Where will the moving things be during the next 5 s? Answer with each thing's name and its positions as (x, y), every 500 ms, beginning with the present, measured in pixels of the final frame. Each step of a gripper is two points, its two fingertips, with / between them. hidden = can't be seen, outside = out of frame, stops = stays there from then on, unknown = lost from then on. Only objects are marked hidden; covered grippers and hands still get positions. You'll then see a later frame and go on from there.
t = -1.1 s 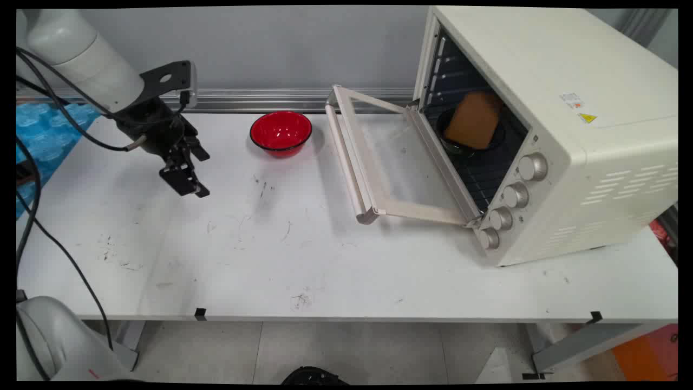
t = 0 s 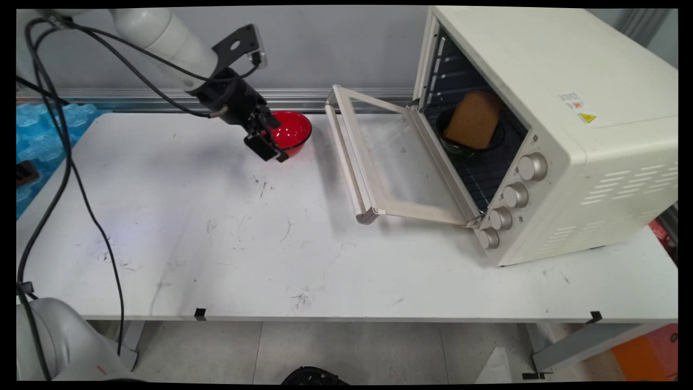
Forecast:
glass toaster oven door: (394, 158) (394, 158) (394, 158) (394, 158) (394, 158) (395, 157) (396, 155) (398, 150) (403, 145) (410, 138) (417, 133)
black two-finger gripper: (284, 159)/(277, 125) (295, 159)/(293, 144) (301, 161)/(300, 157) (312, 166)/(314, 162) (324, 171)/(327, 166) (332, 169)/(335, 165) (339, 167)/(341, 162) (346, 161)/(347, 157) (351, 152)/(352, 147) (361, 140)/(362, 136) (371, 127)/(372, 122)

